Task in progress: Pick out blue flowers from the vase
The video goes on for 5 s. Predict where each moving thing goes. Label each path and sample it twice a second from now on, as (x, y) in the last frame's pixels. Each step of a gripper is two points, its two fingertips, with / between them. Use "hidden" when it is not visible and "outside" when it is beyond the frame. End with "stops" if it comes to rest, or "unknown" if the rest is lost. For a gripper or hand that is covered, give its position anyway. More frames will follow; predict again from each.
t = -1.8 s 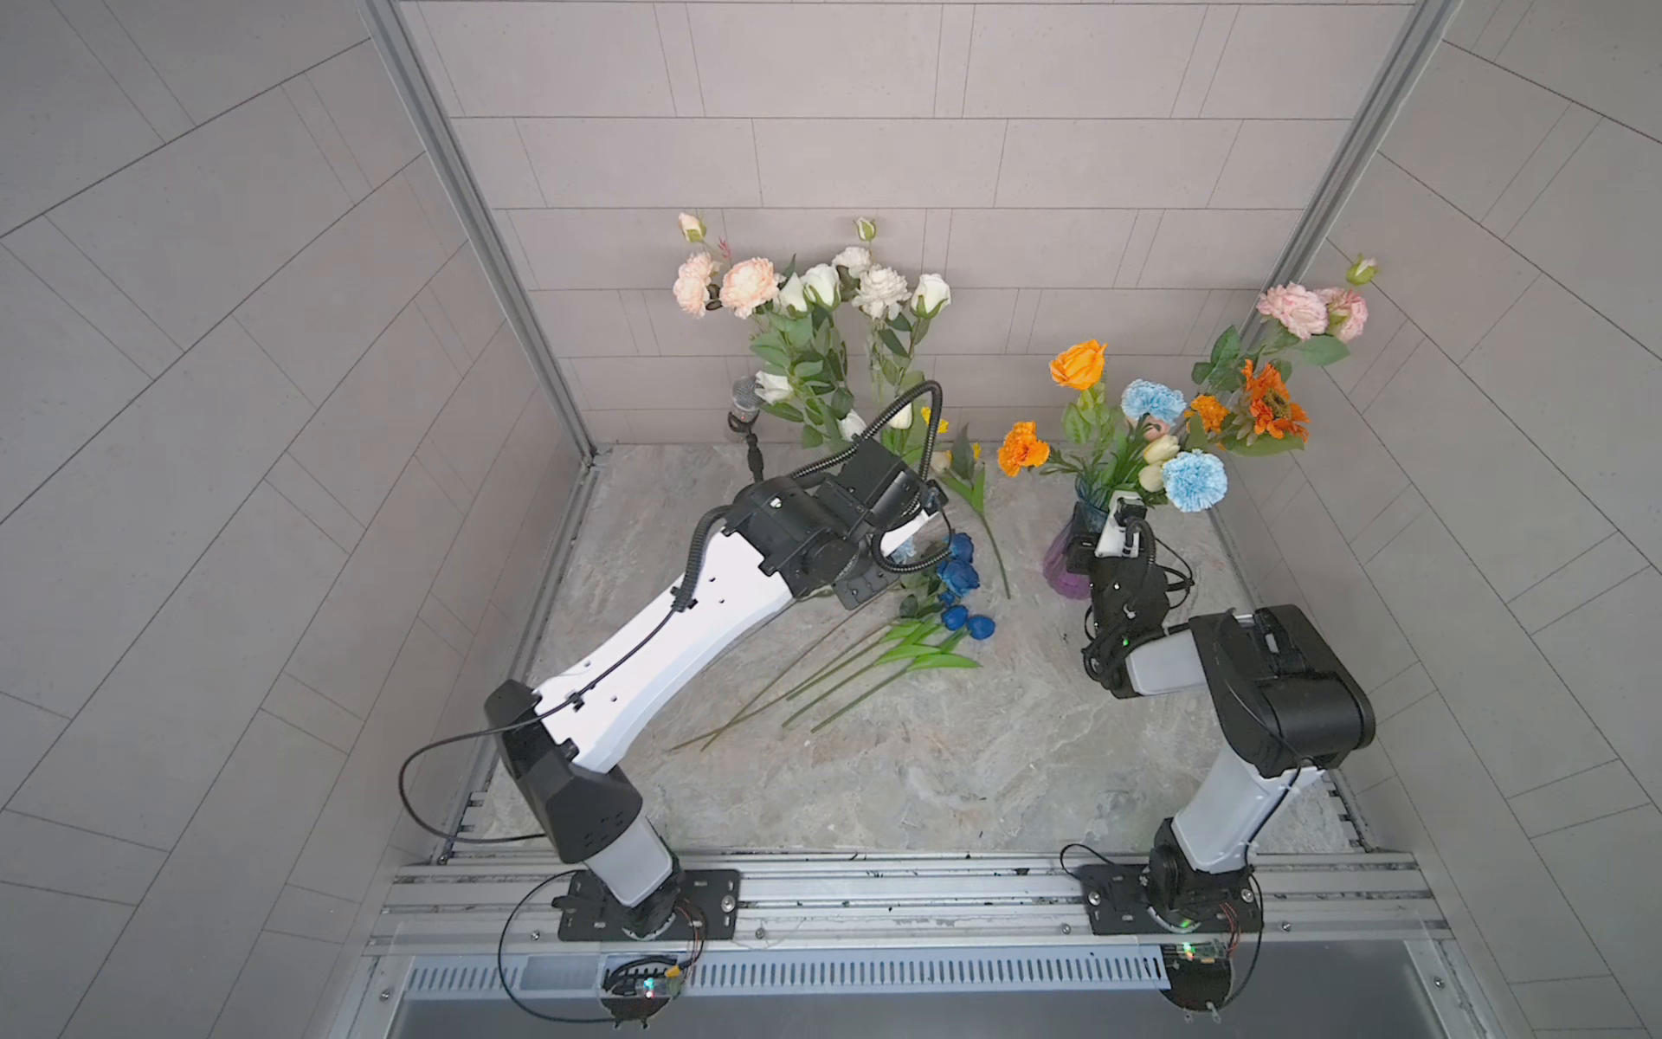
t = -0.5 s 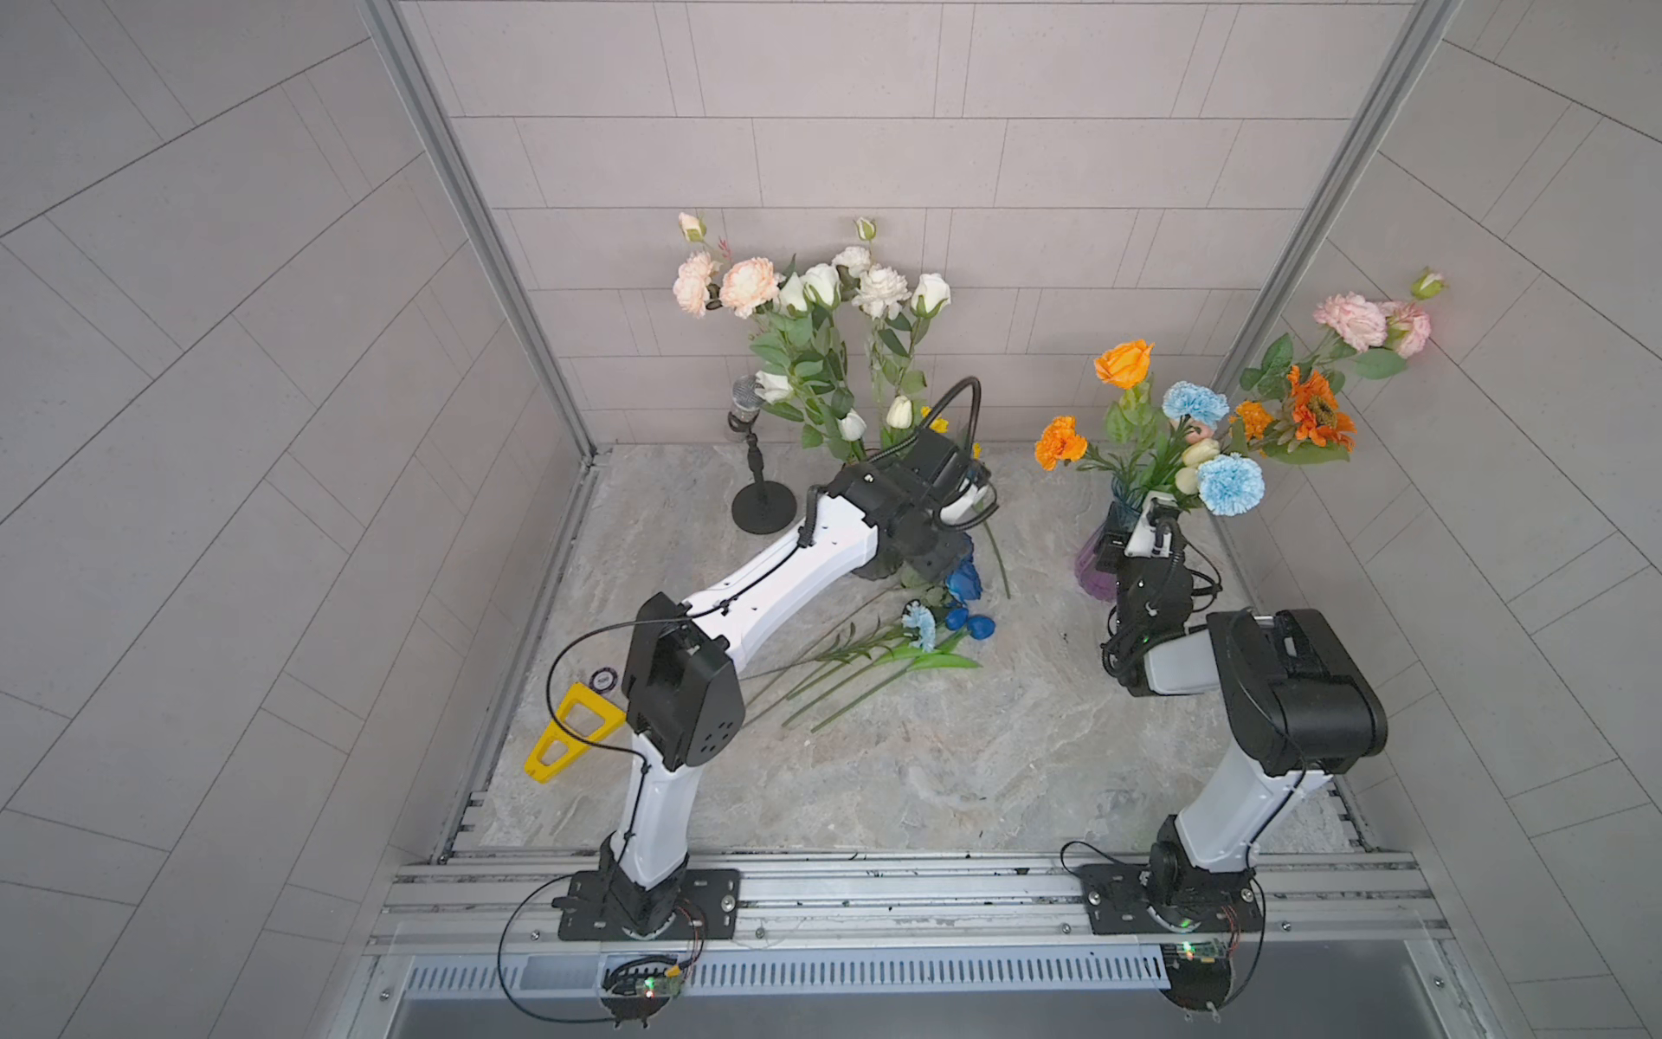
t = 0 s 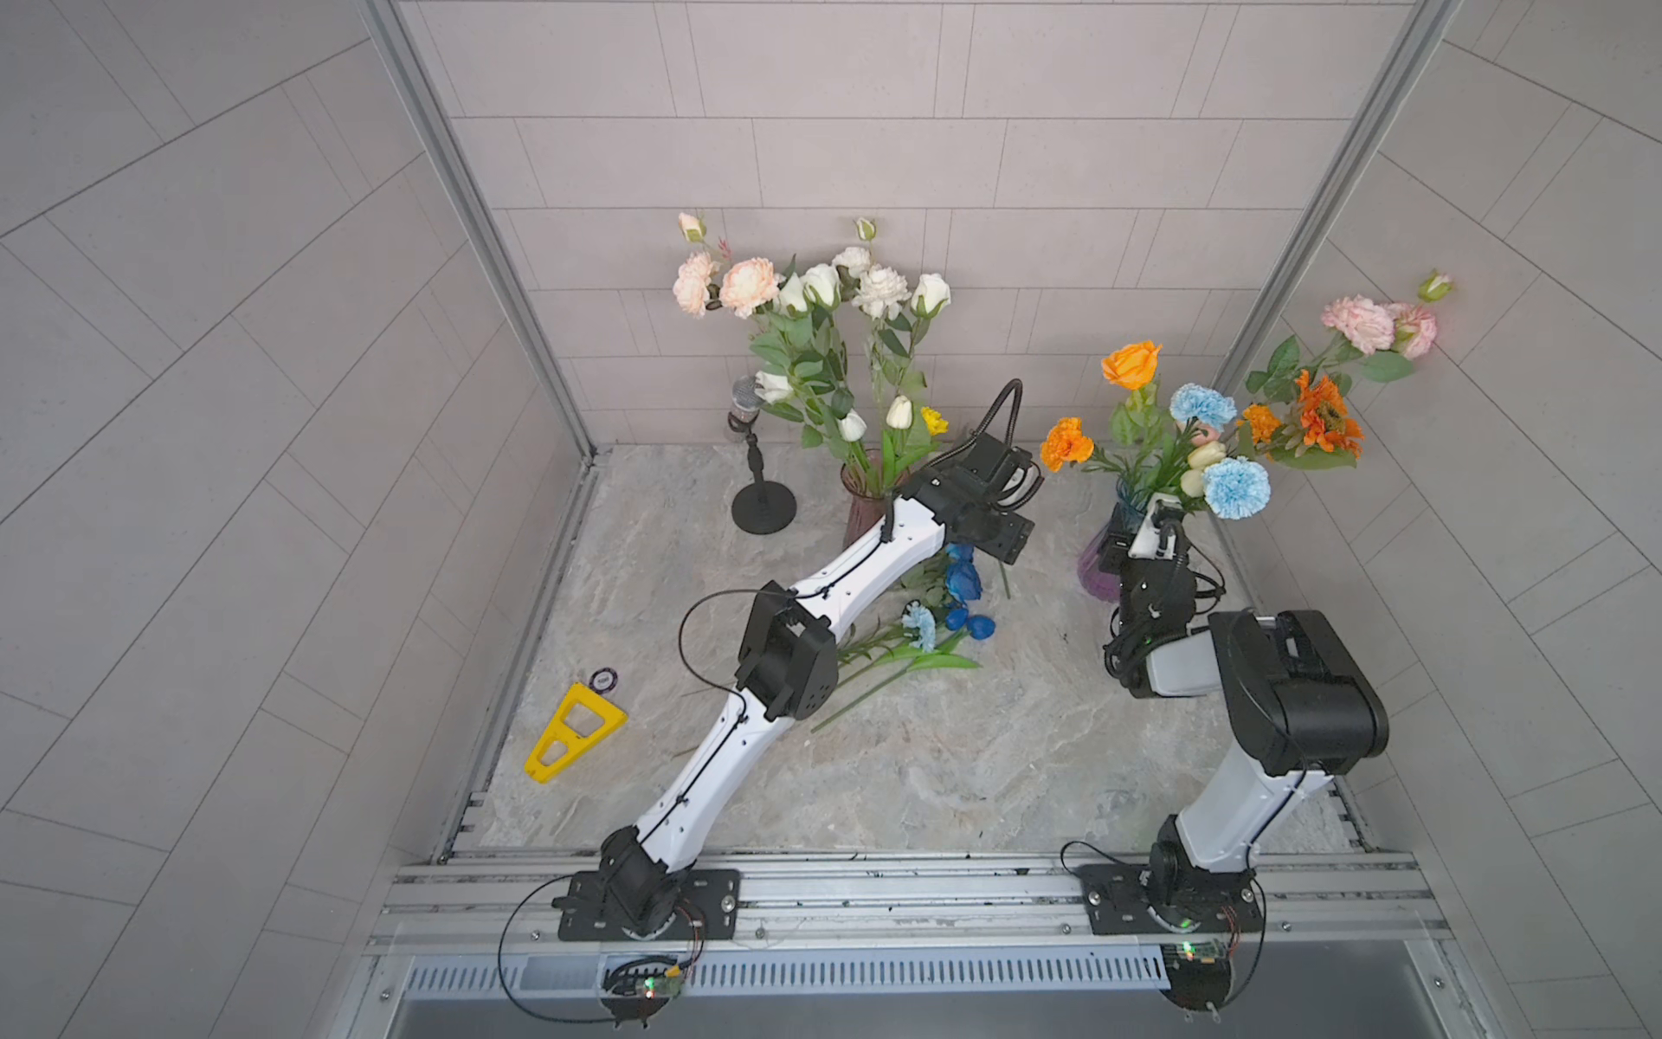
yellow sunflower: (976, 499) (976, 499) (976, 499) (978, 500) (1009, 517) (1039, 539) (1031, 545) (1051, 556) stops
white tulip: (971, 507) (971, 507) (971, 507) (972, 508) (998, 519) (1023, 533) (1015, 542) (1033, 551) stops
left gripper: (984, 530)/(1013, 540) (986, 540)/(1013, 550) (988, 549)/(1011, 558) (993, 554)/(1002, 559) (997, 561)/(1004, 566) (996, 567)/(1005, 574) (993, 572)/(1009, 582) (1001, 561)/(1025, 575) (1031, 553)/(1057, 569) (1028, 571)/(1054, 584) (1031, 578)/(1050, 588)

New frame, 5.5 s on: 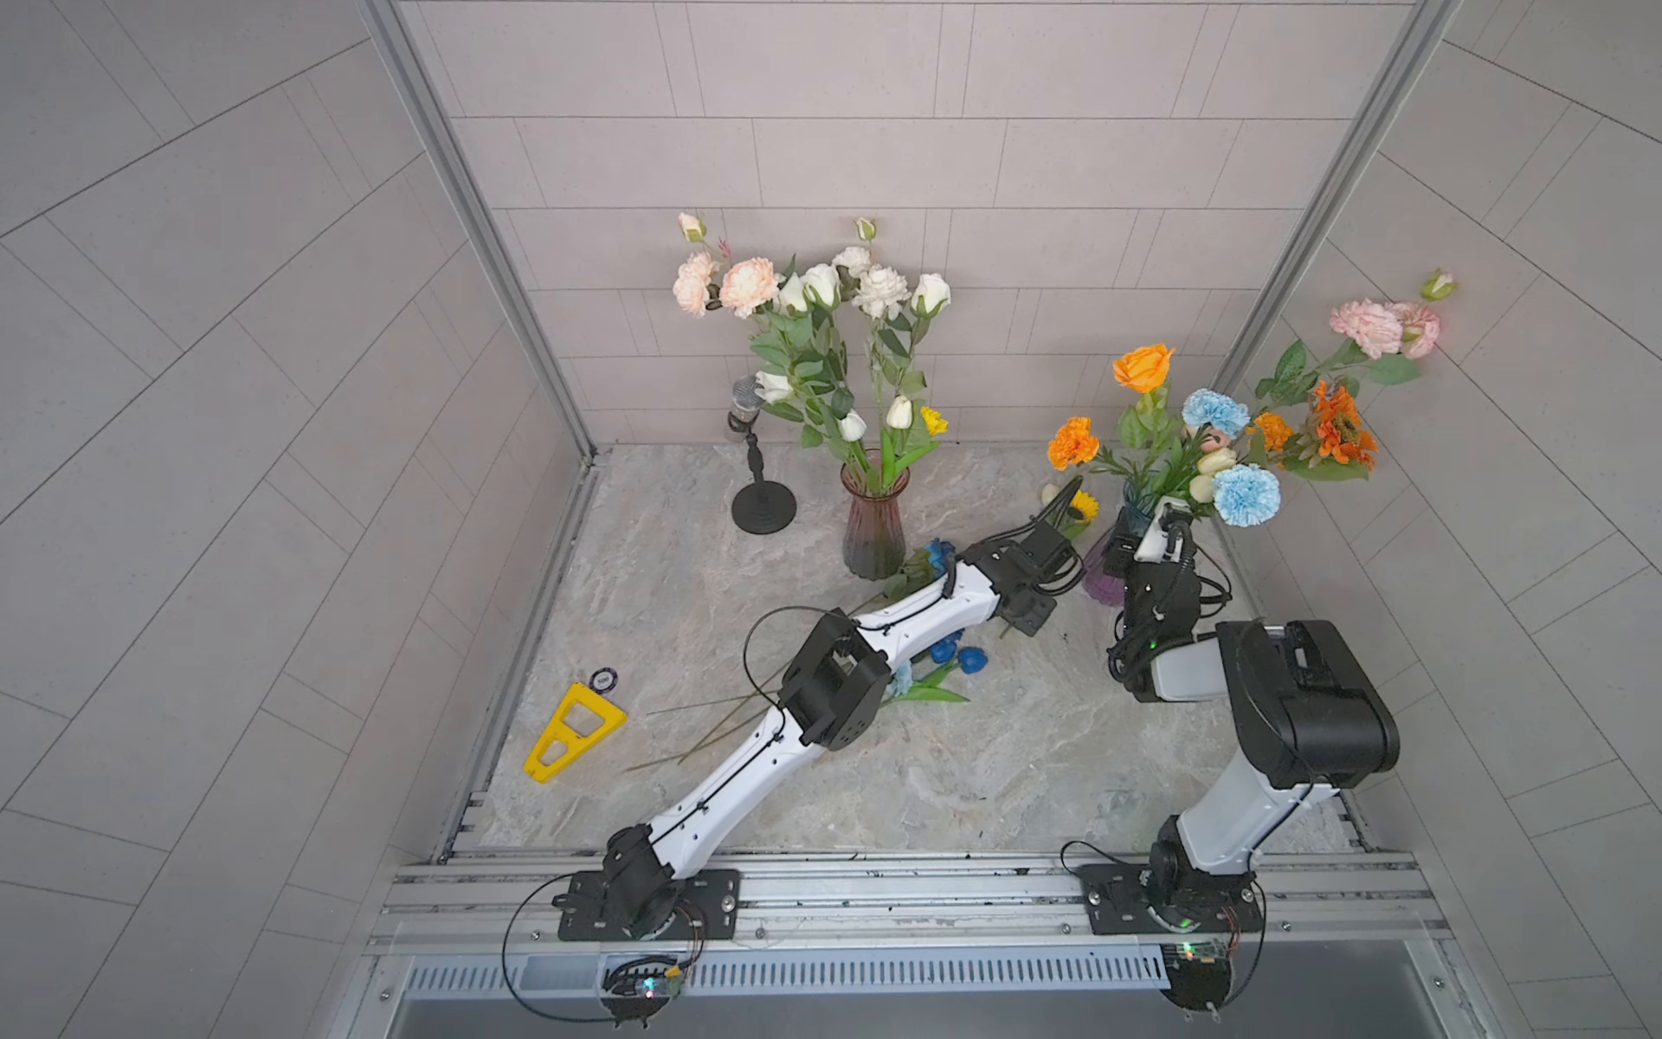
purple glass vase: (1114, 553) (1114, 553) (1114, 553) (1114, 553) (1114, 553) (1114, 553) (1114, 553) (1114, 553) (1114, 553) (1109, 556) (1066, 549)
yellow sunflower: (1054, 561) (1057, 571) (1047, 600) (1031, 634) (1031, 634) (1031, 634) (1029, 632) (1026, 629) (995, 545) (992, 478) (966, 381)
white tulip: (1036, 556) (1039, 569) (1031, 595) (1015, 626) (1015, 626) (1015, 626) (1013, 624) (1010, 621) (982, 538) (974, 468) (950, 368)
light blue carnation: (1171, 483) (1171, 483) (1171, 483) (1171, 483) (1171, 483) (1171, 483) (1171, 483) (1171, 483) (1171, 483) (1166, 483) (1103, 472)
light blue carnation: (1197, 519) (1197, 519) (1197, 519) (1197, 519) (1197, 519) (1197, 519) (1197, 519) (1197, 519) (1197, 519) (1200, 517) (1148, 504)
left gripper: (1034, 587)/(1044, 592) (1036, 600)/(1044, 605) (1034, 621)/(1041, 626) (1025, 629)/(1046, 641) (1035, 609)/(1061, 622) (1027, 604)/(1053, 617) (1030, 604)/(1049, 614) (1036, 610)/(1044, 616) (1000, 525)/(1008, 530) (1008, 444)/(1015, 449) (977, 351)/(985, 356)
right gripper: (1109, 535)/(1150, 530) (1109, 535)/(1150, 530) (1109, 535)/(1150, 530) (1109, 535)/(1150, 530) (1109, 535)/(1150, 530) (1109, 535)/(1150, 530) (1109, 535)/(1150, 530) (1109, 535)/(1150, 530) (1111, 538)/(1153, 532) (1106, 540)/(1148, 530) (1061, 536)/(1100, 521)

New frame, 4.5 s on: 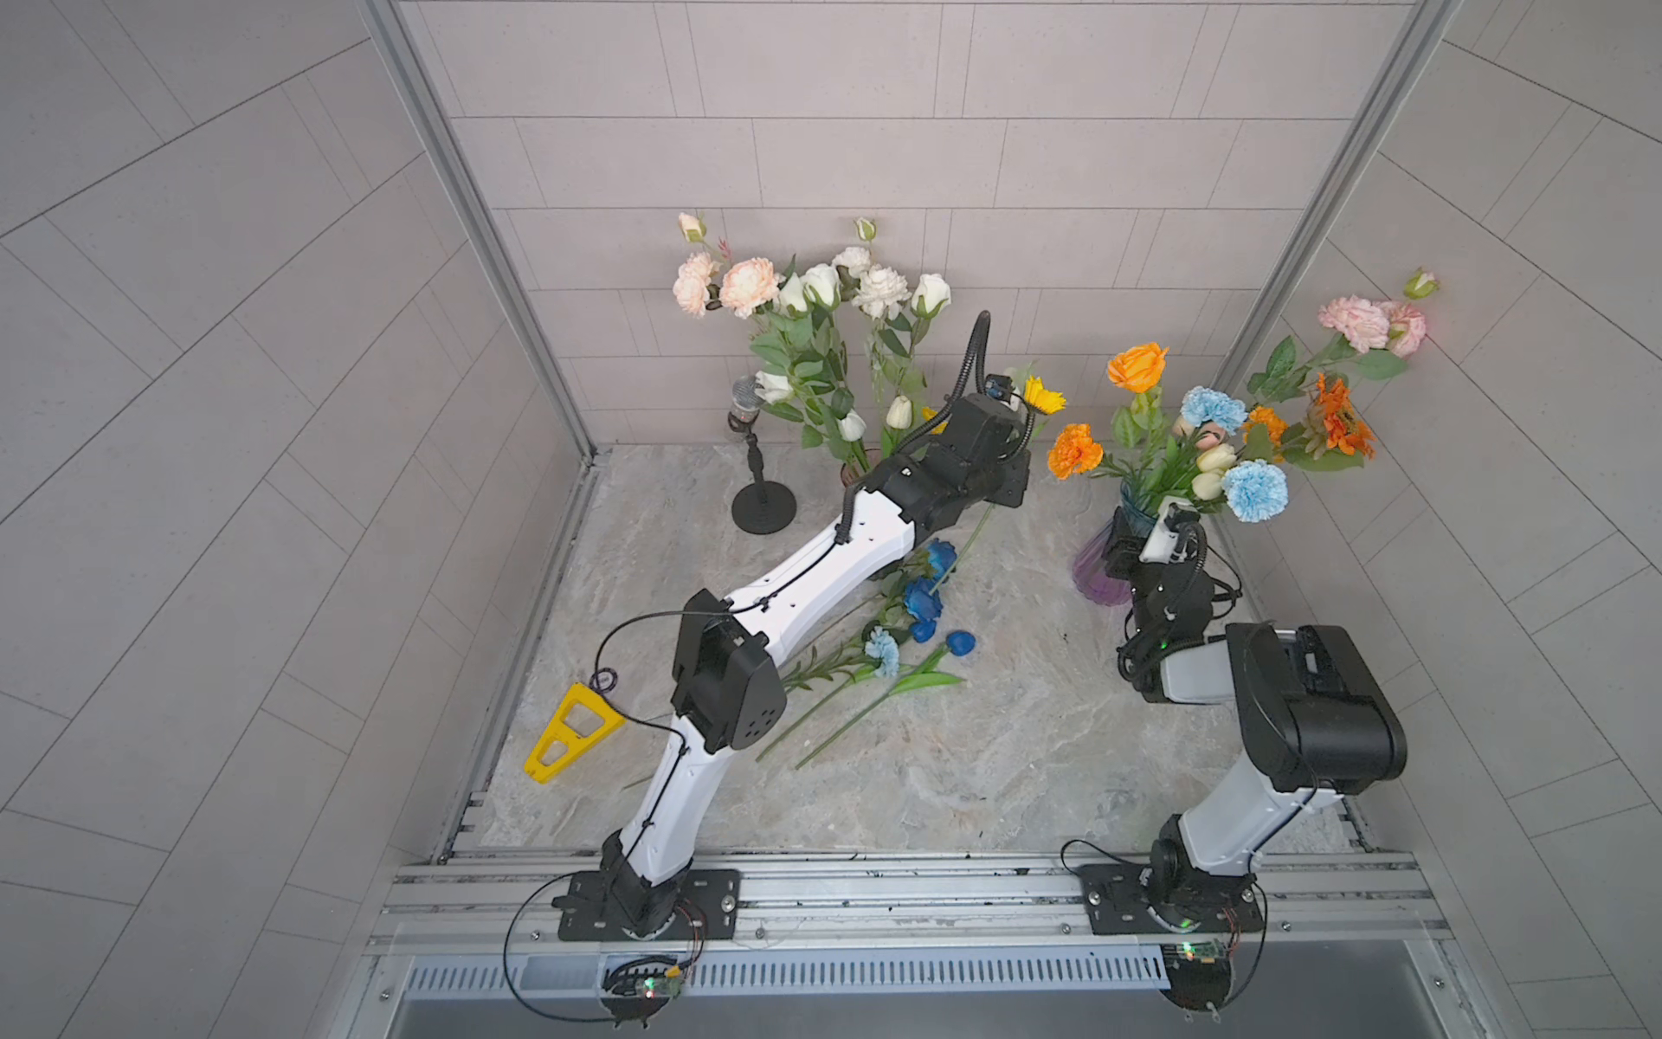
purple glass vase: (1109, 556) (1066, 549) (1039, 545) stops
yellow sunflower: (992, 478) (966, 381) (1000, 353) (1026, 331) (1035, 305) (1033, 298) (1045, 329) (1042, 383) (1036, 432) (1033, 447) (1027, 443)
white tulip: (974, 468) (950, 368) (984, 340) (1010, 319) (1020, 295) (1017, 289) (1029, 324) (1028, 378) (1023, 427) (1020, 442) (1014, 437)
light blue carnation: (1166, 483) (1103, 472) (1067, 470) stops
light blue carnation: (1200, 517) (1148, 504) (1114, 499) stops
left gripper: (1008, 444)/(1015, 449) (977, 351)/(985, 356) (1005, 332)/(1013, 338) (1031, 313)/(1039, 318) (1040, 289)/(1048, 294) (1037, 279)/(1045, 285) (1048, 309)/(1055, 314) (1043, 361)/(1051, 366) (1034, 411)/(1042, 416) (1031, 423)/(1053, 431) (1028, 412)/(1072, 425)
right gripper: (1106, 540)/(1148, 530) (1061, 536)/(1100, 521) (1031, 532)/(1070, 517) stops

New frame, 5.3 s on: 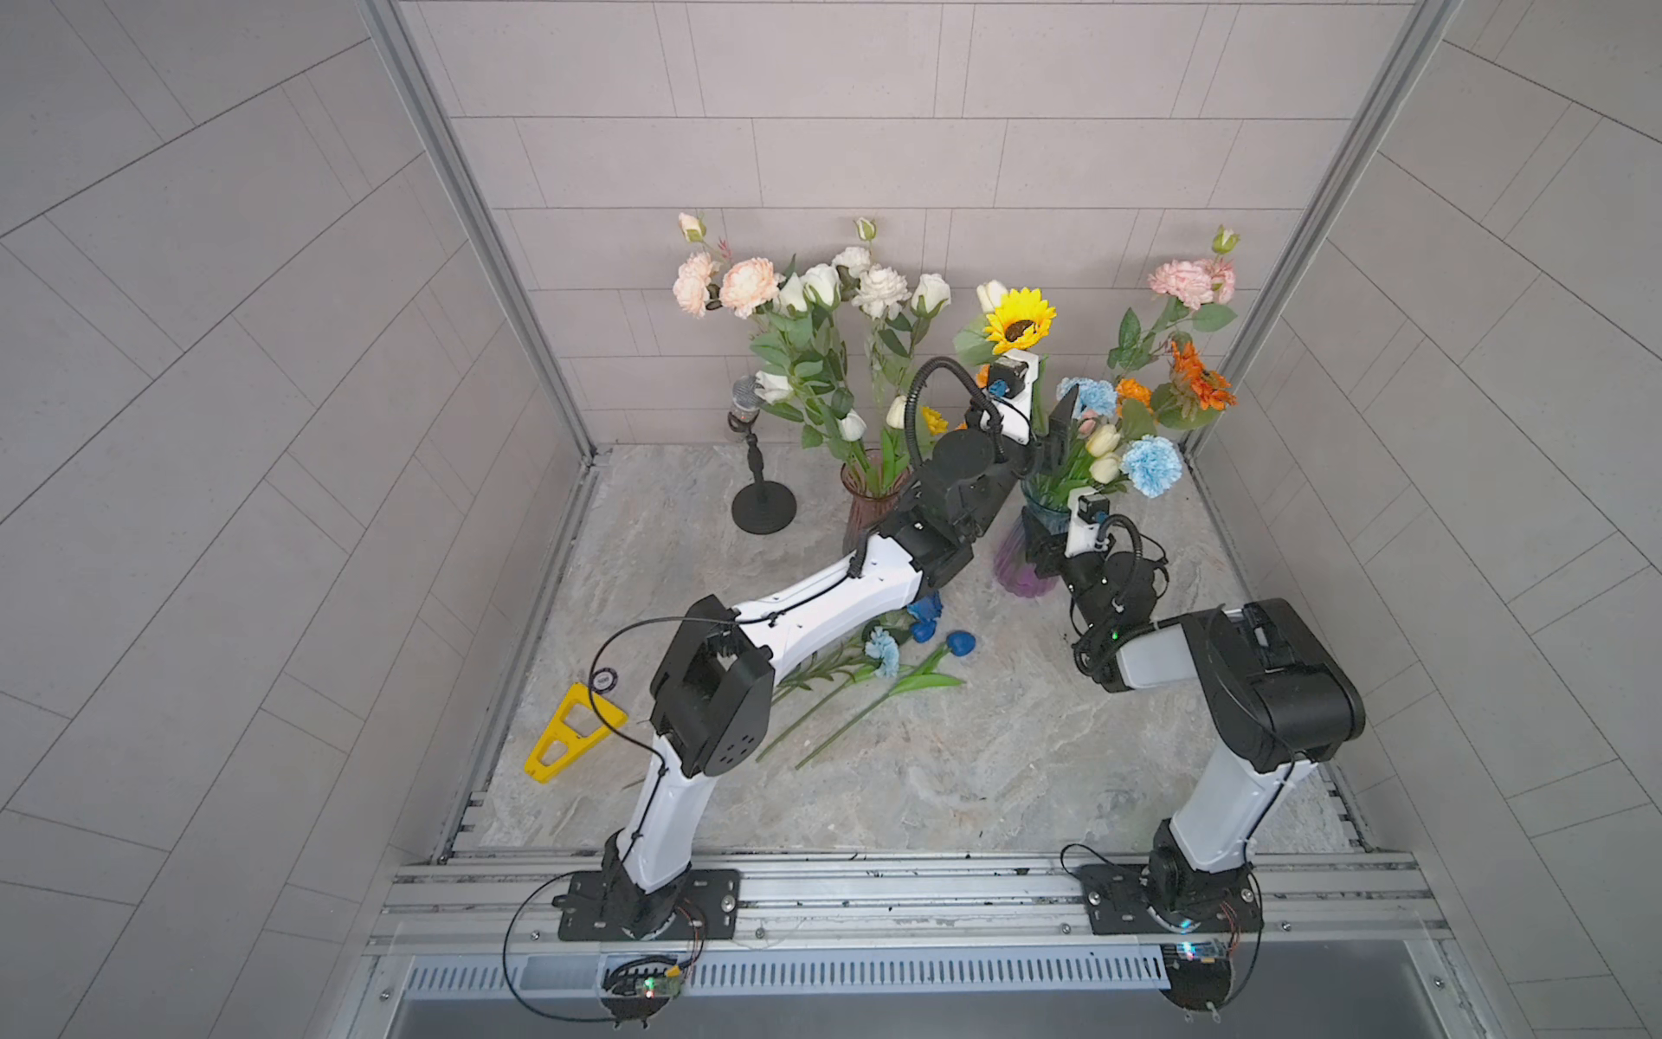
yellow sunflower: (1031, 413) (1062, 426) (1049, 452) (1049, 454) (1049, 453) (1050, 453) (1051, 453) (1049, 450) stops
white tulip: (1018, 403) (1070, 405) (1036, 436) (1038, 439) (1039, 439) (1039, 439) (1039, 438) (1039, 437) (1027, 434) stops
left gripper: (1034, 374)/(1078, 387) (1044, 403)/(1085, 421) (1047, 403)/(1085, 423) (1047, 414)/(1085, 435) (1078, 410)/(1117, 434) (1098, 430)/(1135, 455) (1087, 444)/(1122, 467) (1079, 426)/(1115, 447) (1075, 390)/(1114, 406) (1077, 400)/(1107, 414) (1080, 411)/(1090, 416)

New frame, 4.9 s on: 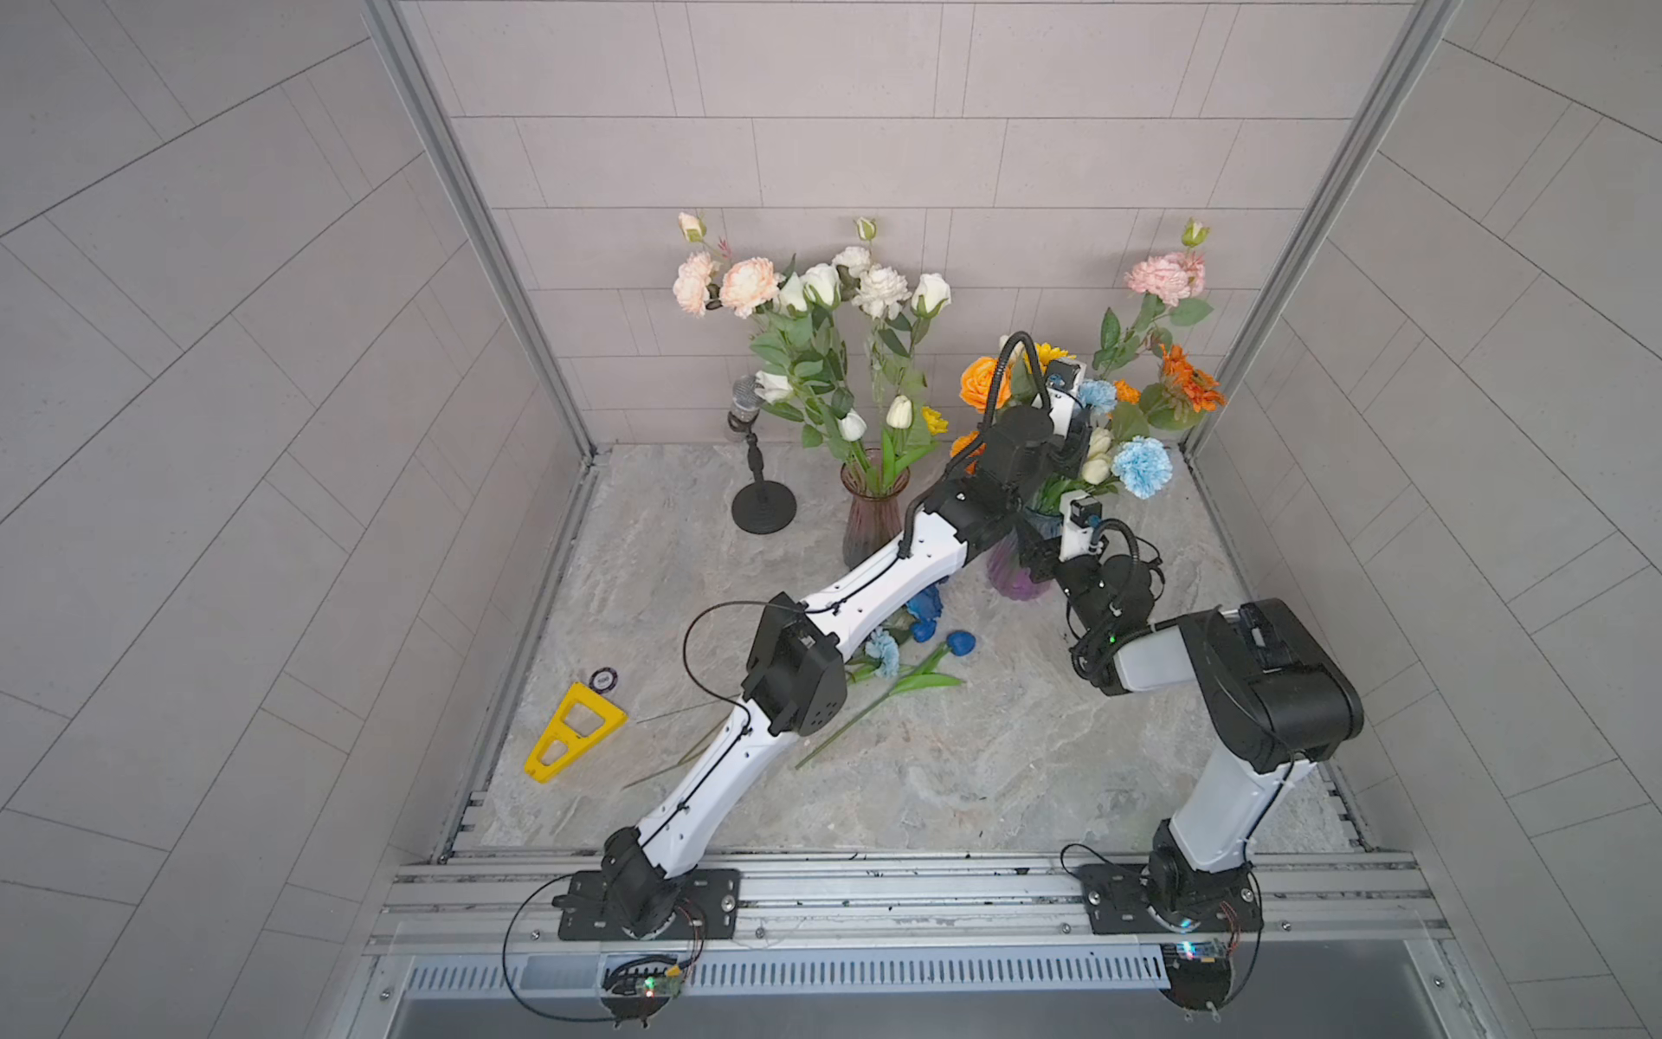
light blue carnation: (1060, 468) (1057, 468) (1062, 449) (1074, 413) (1083, 371) (1014, 461) (944, 550) (875, 639) (898, 687) (901, 716) (903, 722)
left gripper: (1080, 410)/(1091, 416) (1078, 413)/(1088, 418) (1080, 395)/(1091, 400) (1096, 353)/(1107, 358) (1109, 307)/(1119, 312) (1044, 411)/(1053, 417) (979, 516)/(988, 523) (914, 621)/(922, 629) (953, 655)/(961, 663) (960, 655)/(986, 674) (1022, 553)/(1048, 576)

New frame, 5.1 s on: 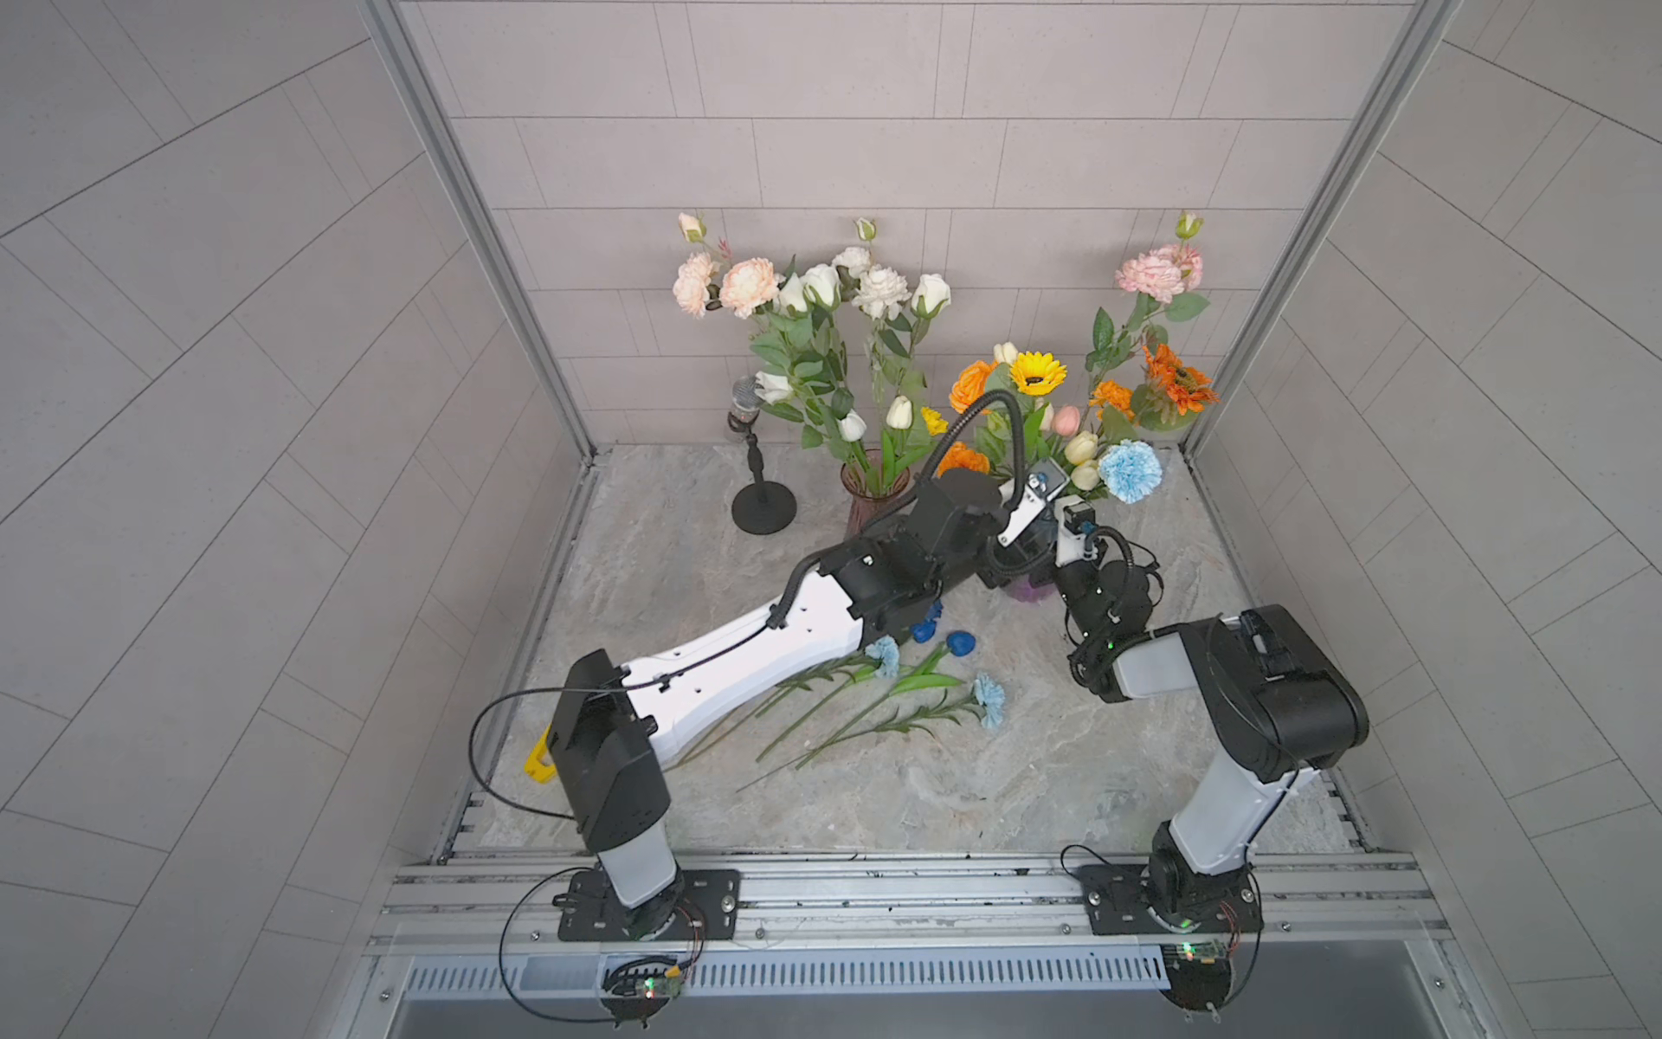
light blue carnation: (1088, 504) (1081, 506) (1080, 504) (1083, 504) (1085, 501) (1088, 496) (1093, 472) (1096, 436) (1016, 376) (904, 485) (898, 601)
left gripper: (1031, 538)/(1057, 561) (1075, 508)/(1098, 534) (1095, 497)/(1116, 523) (1096, 489)/(1117, 515) (1106, 488)/(1114, 497) (1109, 481)/(1117, 489) (1116, 447)/(1124, 454) (1124, 393)/(1132, 401) (1044, 314)/(1052, 322) (944, 426)/(952, 433) (943, 563)/(951, 571)
right gripper: (1015, 543)/(1054, 527) (1010, 543)/(1049, 527) (1008, 543)/(1047, 527) (1008, 543)/(1047, 527) (1003, 543)/(1042, 527) (1002, 543)/(1041, 527) (1002, 543)/(1041, 527) (1005, 543)/(1044, 527) (1010, 540)/(1049, 525) (1013, 528)/(1052, 515) (1015, 509)/(1054, 496)

